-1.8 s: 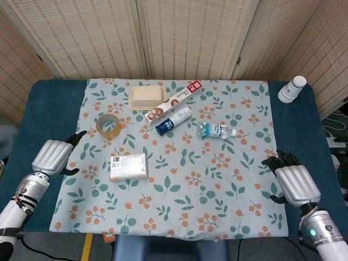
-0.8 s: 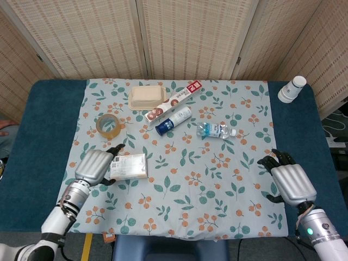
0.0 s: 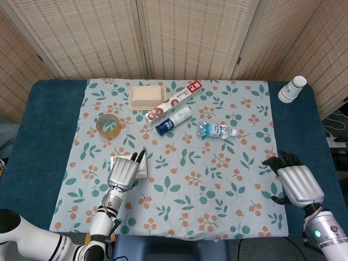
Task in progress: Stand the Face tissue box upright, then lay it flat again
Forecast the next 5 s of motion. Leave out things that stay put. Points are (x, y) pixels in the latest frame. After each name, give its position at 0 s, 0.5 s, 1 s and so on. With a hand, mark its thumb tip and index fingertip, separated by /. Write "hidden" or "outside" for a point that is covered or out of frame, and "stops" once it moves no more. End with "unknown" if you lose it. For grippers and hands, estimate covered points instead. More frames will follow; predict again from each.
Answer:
Face tissue pack: (128, 167) (128, 167) (128, 167) (128, 167) (130, 166) (139, 157) (138, 144) (113, 140) (114, 146) (121, 152) (119, 155)
left robot hand: (134, 184)/(145, 150) (138, 182)/(150, 149) (142, 181)/(152, 148) (139, 180)/(148, 147) (137, 179)/(147, 148) (145, 170)/(149, 141) (144, 154)/(134, 128) (119, 147)/(100, 126) (119, 153)/(101, 133) (126, 158)/(107, 138) (124, 161)/(106, 141)

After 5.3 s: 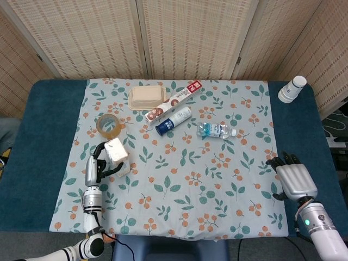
left robot hand: (123, 163)/(106, 142) (123, 168)/(105, 142) (115, 167)/(94, 138) (98, 171)/(75, 139) (85, 171)/(71, 133) (92, 176)/(100, 135) (107, 183)/(122, 145) (114, 178)/(126, 140) (118, 174)/(125, 136) (118, 170)/(122, 133) (115, 168)/(119, 132)
right robot hand: (273, 195)/(266, 163) (272, 195)/(265, 163) (269, 196)/(262, 163) (265, 197)/(256, 164) (263, 195)/(253, 161) (266, 188)/(257, 154) (271, 185)/(264, 150) (273, 184)/(266, 149) (274, 184)/(268, 149) (275, 184)/(269, 149) (276, 183)/(270, 148)

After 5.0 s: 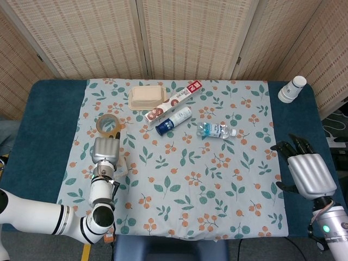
Face tissue pack: (114, 160) (113, 161) (115, 157) (130, 144) (134, 141) (128, 148) (129, 157) (133, 163) (133, 165) (132, 167) (130, 169)
left robot hand: (115, 168)/(119, 132) (111, 171)/(115, 136) (114, 168)/(117, 137) (126, 157)/(124, 129) (128, 156)/(121, 130) (123, 164)/(113, 141) (125, 172)/(115, 150) (128, 177)/(119, 155) (128, 179)/(117, 154) (125, 181)/(112, 150) (115, 177)/(102, 143)

